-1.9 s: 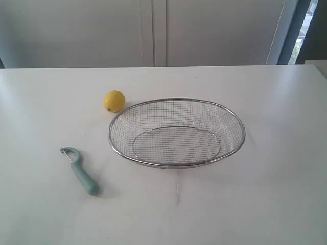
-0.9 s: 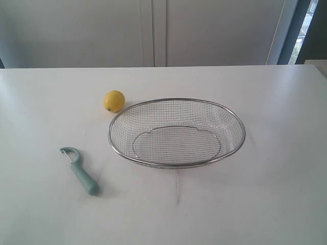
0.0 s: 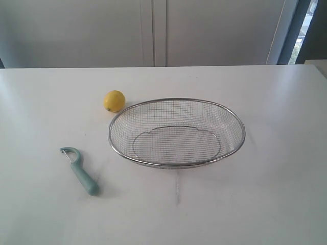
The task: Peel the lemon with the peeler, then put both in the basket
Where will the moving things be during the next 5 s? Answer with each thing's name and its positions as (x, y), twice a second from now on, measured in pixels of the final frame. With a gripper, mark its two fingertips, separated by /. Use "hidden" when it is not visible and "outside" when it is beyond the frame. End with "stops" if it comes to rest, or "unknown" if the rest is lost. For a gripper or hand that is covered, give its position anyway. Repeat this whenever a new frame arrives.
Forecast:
robot's right gripper: outside outside outside (307, 95)/(307, 95) (241, 93)/(241, 93) (179, 119)/(179, 119) (100, 152)/(100, 152) (75, 152)/(75, 152) (72, 166)/(76, 162) (66, 175)/(86, 157) (69, 179)/(90, 163)

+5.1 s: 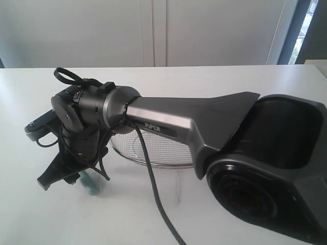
teal peeler: (80, 171) (80, 171) (80, 171) (80, 164) (86, 125) (144, 125) (202, 125) (244, 110) (259, 97) (259, 93) (259, 92)
robot's right gripper: (70, 179)/(90, 163) (73, 185)/(92, 169) (78, 184)/(91, 174) (78, 178)/(88, 169) (81, 128)/(92, 118) (143, 112)/(153, 103) (201, 128)/(213, 119) (246, 127)/(258, 119) (256, 111)/(268, 106) (255, 107)/(268, 102) (255, 107)/(268, 102)

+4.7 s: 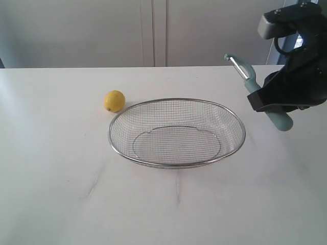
robot's left gripper: outside outside outside outside outside outside (38, 99)/(39, 99) (102, 75)/(104, 75) (105, 75)/(116, 77) (100, 84)/(130, 90) (101, 95)/(131, 100)

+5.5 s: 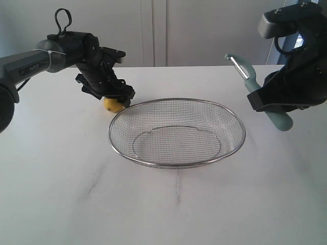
teal peeler: (259, 92) (259, 92) (259, 92) (259, 92) (259, 92) (259, 92) (257, 90) (252, 96) (233, 110) (200, 118) (160, 126)
yellow lemon: (114, 101) (113, 101) (104, 95) (95, 79) (75, 90) (70, 98) (78, 92) (82, 86) (77, 80) (73, 72) (70, 67)
robot's left gripper: (102, 98)/(131, 104) (106, 100)/(127, 104) (99, 96)/(119, 103) (90, 73)/(111, 83) (70, 97)/(89, 104) (77, 97)/(89, 105) (87, 91)/(92, 100) (92, 84)/(94, 96) (92, 77)/(95, 95) (78, 53)/(87, 76) (78, 54)/(87, 79)
robot's right gripper: (255, 106)/(268, 102) (255, 106)/(268, 102) (255, 106)/(268, 102) (255, 106)/(268, 102) (255, 106)/(268, 102) (255, 106)/(268, 102) (254, 102)/(267, 97) (247, 110)/(260, 107) (225, 123)/(237, 122) (196, 131)/(206, 129) (157, 139)/(168, 137)

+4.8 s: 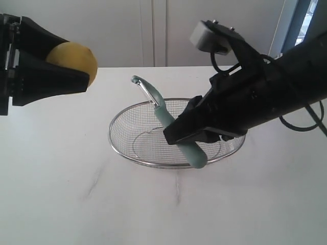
teal peeler: (170, 121) (147, 134) (115, 123) (105, 119) (103, 124) (100, 127) (99, 129) (99, 127) (100, 121) (102, 113) (103, 105)
yellow lemon: (71, 66) (69, 69) (68, 72) (69, 76) (72, 80) (75, 85) stops
robot's left gripper: (80, 57)/(87, 82) (77, 58)/(85, 85) (75, 58)/(84, 85) (76, 68)/(85, 94) (77, 69)/(86, 95) (81, 79)/(91, 102) stops
robot's right gripper: (168, 136)/(179, 133) (140, 146)/(151, 147) (100, 140)/(114, 143) (96, 123)/(109, 129) (88, 140)/(101, 144) (86, 139)/(100, 144) (86, 139)/(99, 144) (87, 137)/(100, 142) (88, 133)/(101, 138) (88, 132)/(101, 137) (91, 118)/(105, 123)

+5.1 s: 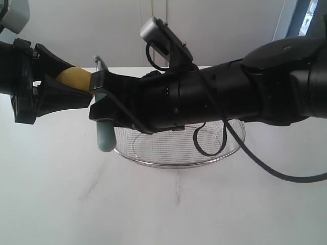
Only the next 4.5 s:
teal peeler: (104, 104) (111, 85) (135, 99) (134, 139) (97, 135) (99, 129) (103, 116) (104, 117) (106, 111) (123, 77)
robot's left gripper: (81, 78)/(91, 100) (81, 78)/(91, 100) (82, 79)/(91, 102) (82, 80)/(91, 102) (82, 80)/(91, 102) (82, 79)/(91, 101) (81, 75)/(92, 96) (82, 73)/(93, 94) (81, 75)/(92, 98) (81, 76)/(92, 98)
robot's right gripper: (91, 114)/(105, 119) (94, 90)/(110, 95) (130, 109)/(145, 111) (118, 159)/(131, 160) (85, 144)/(98, 148) (85, 141)/(98, 145) (91, 124)/(104, 128) (93, 127)/(107, 131) (96, 120)/(110, 124) (100, 83)/(115, 88)

